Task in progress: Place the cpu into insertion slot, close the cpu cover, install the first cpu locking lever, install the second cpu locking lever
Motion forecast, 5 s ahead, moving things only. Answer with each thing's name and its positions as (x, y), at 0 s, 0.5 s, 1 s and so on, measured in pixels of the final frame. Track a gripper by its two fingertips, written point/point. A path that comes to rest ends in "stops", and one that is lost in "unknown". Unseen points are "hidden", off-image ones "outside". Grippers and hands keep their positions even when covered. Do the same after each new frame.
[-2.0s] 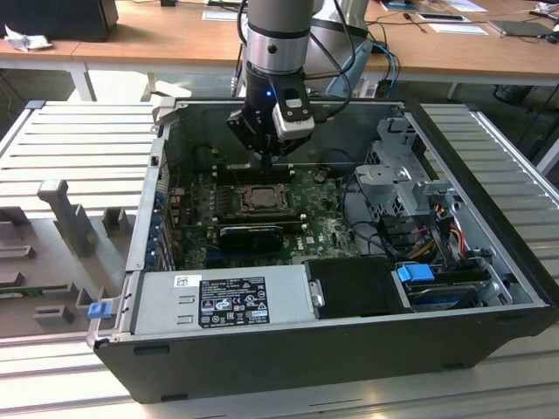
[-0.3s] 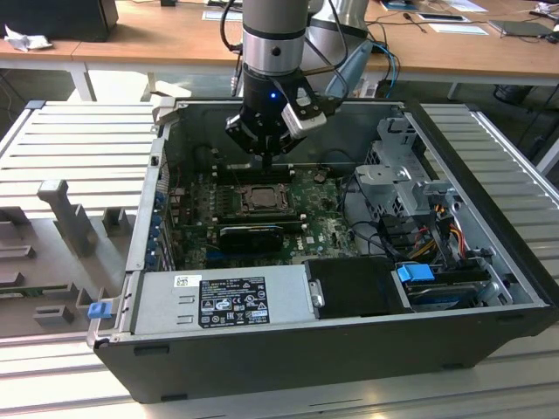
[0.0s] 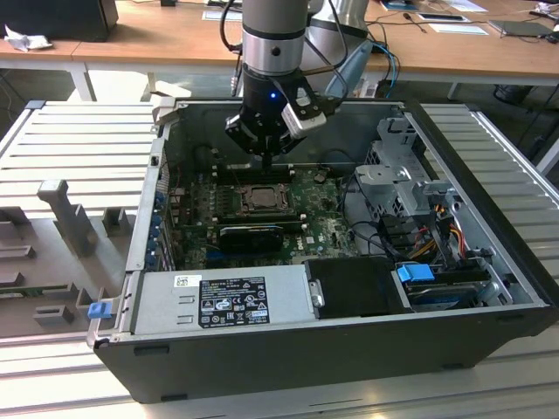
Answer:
gripper: (267, 183)/(266, 183) (255, 184)/(255, 184) (253, 183)/(253, 183) (252, 184)/(252, 184) (247, 184)/(247, 184) (242, 184)/(242, 184) (241, 185)/(240, 185) (237, 185)/(237, 185) (231, 185)/(230, 185) (224, 185)/(224, 185) (220, 184)/(219, 184)

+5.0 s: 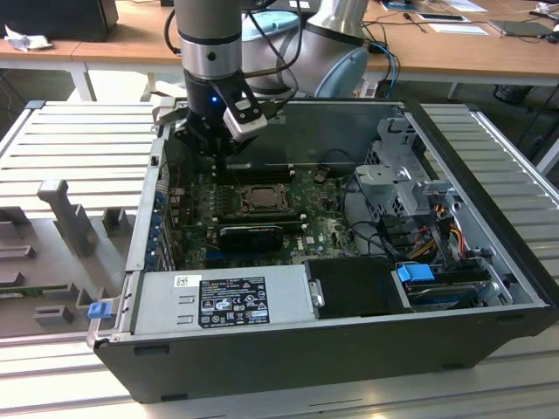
metal CPU locking lever: (236, 176) (236, 176) (236, 176) (236, 176) (237, 175) (239, 174) (241, 173) (244, 173) (252, 175) (259, 177) (259, 177)
gripper: (220, 184)/(219, 184) (219, 179)/(218, 179) (219, 177)/(218, 177) (221, 177)/(220, 177) (225, 176)/(224, 177) (229, 176)/(229, 176) (233, 176)/(233, 176) (237, 176)/(237, 176) (240, 176)/(239, 176) (243, 176)/(243, 176) (246, 176)/(246, 176)

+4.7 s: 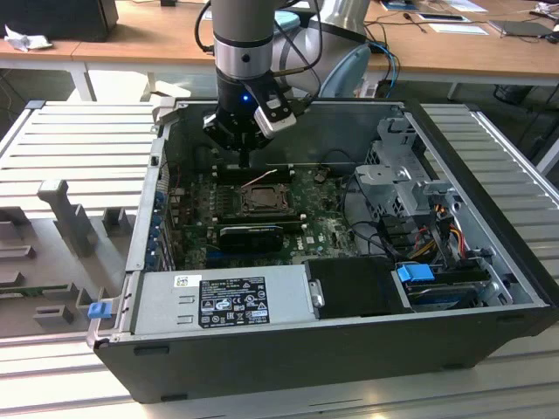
gripper: (244, 176)/(244, 176) (247, 176)/(247, 176) (248, 175)/(248, 175) (250, 179)/(249, 179) (250, 181)/(250, 181) (251, 182)/(251, 182) (252, 182)/(252, 182) (256, 184)/(256, 184) (259, 182)/(259, 182) (265, 183)/(265, 183) (268, 184)/(268, 184)

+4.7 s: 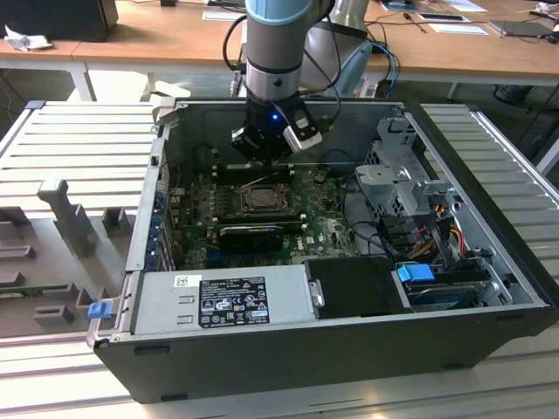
gripper: (267, 183)/(266, 183) (269, 184)/(269, 184) (271, 186)/(271, 186) (271, 188)/(271, 188) stops

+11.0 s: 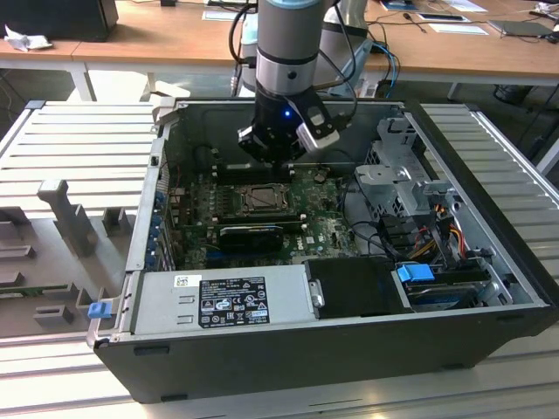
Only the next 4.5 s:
gripper: (276, 187)/(276, 187) (277, 190)/(276, 190) (277, 193)/(277, 193) (278, 196)/(277, 196) (278, 199)/(278, 199) (279, 201)/(278, 201) (279, 206)/(279, 206) (278, 209)/(277, 209) (276, 215)/(276, 215) (265, 214)/(264, 214)

